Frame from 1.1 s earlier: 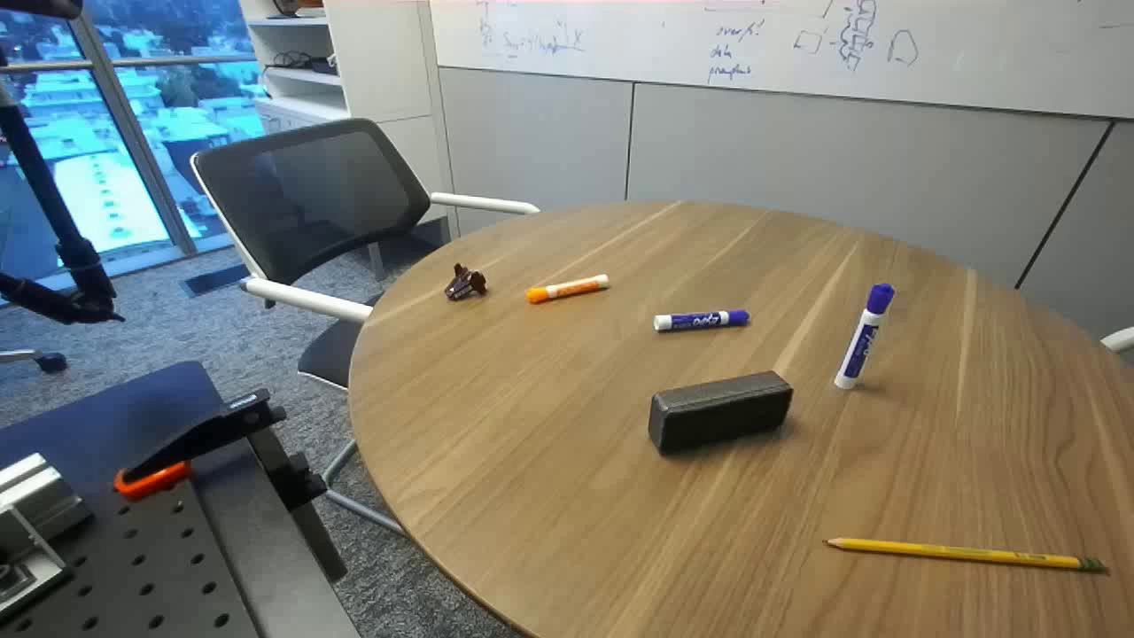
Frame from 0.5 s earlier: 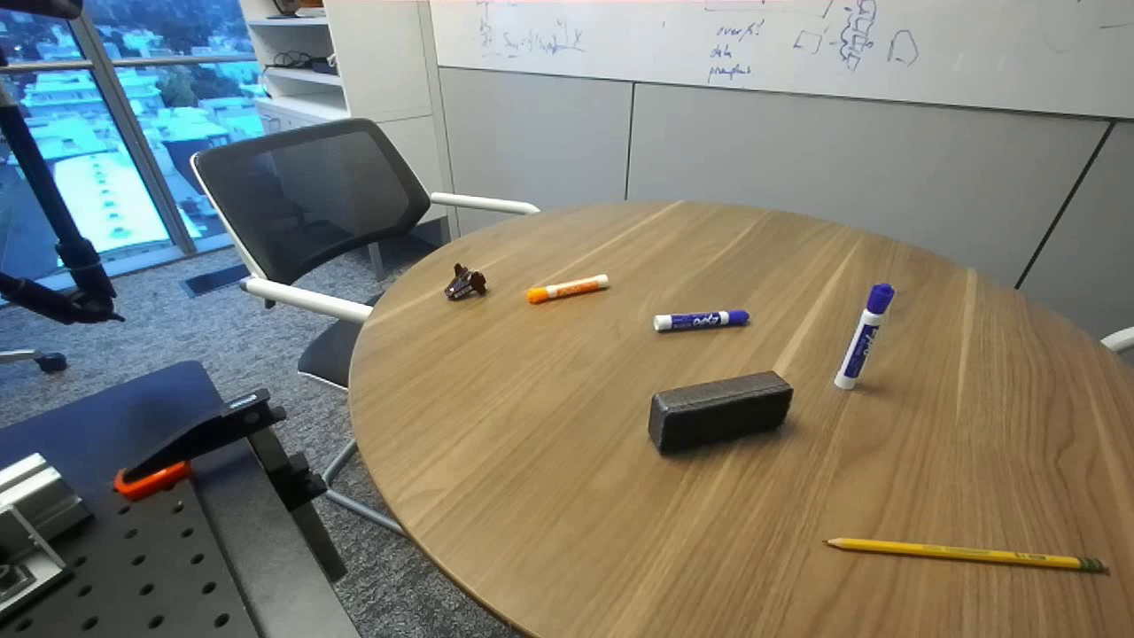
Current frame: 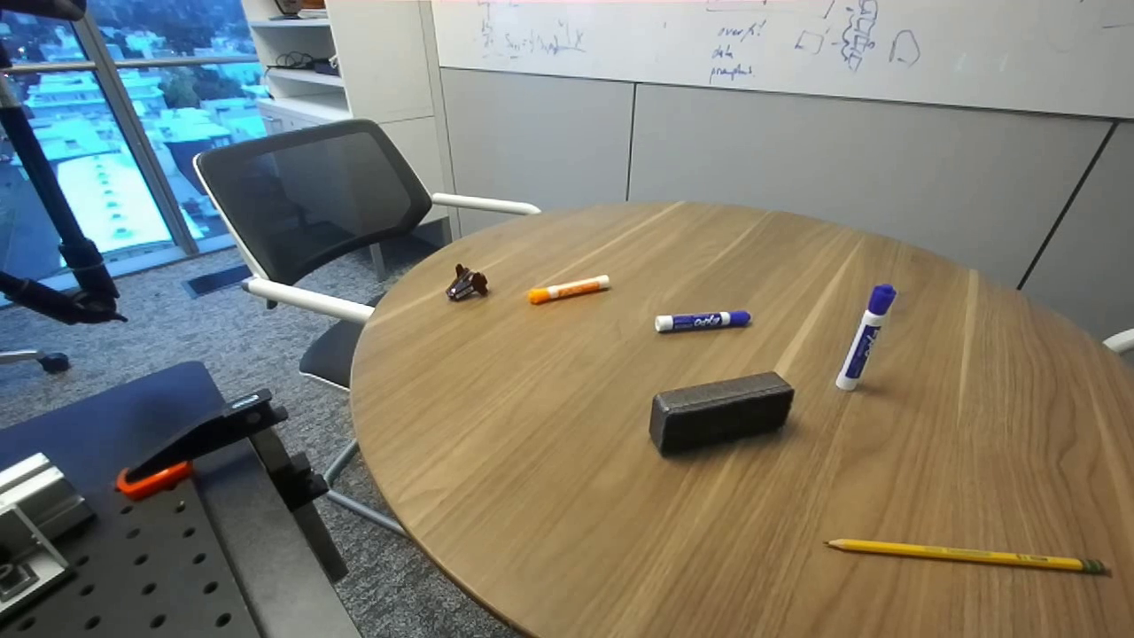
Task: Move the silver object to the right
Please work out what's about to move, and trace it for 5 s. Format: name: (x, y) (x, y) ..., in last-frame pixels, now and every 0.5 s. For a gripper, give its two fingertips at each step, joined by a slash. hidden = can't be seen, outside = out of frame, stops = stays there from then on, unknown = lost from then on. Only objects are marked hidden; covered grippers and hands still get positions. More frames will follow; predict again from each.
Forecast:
silver and dark red staple remover: (464, 284) (464, 284) (464, 284) (464, 284) (464, 284) (464, 284) (464, 284) (457, 286) (452, 273) (521, 347) (555, 453)
gripper: outside (295, 90)/(254, 103) (425, 151)/(386, 141) (458, 222)/(427, 209) (487, 279)/(459, 266) (498, 289)/(472, 275) (484, 290)/(461, 277) (481, 295)/(472, 289) (470, 281)/(461, 276) (542, 349)/(532, 340) (593, 481)/(580, 462)

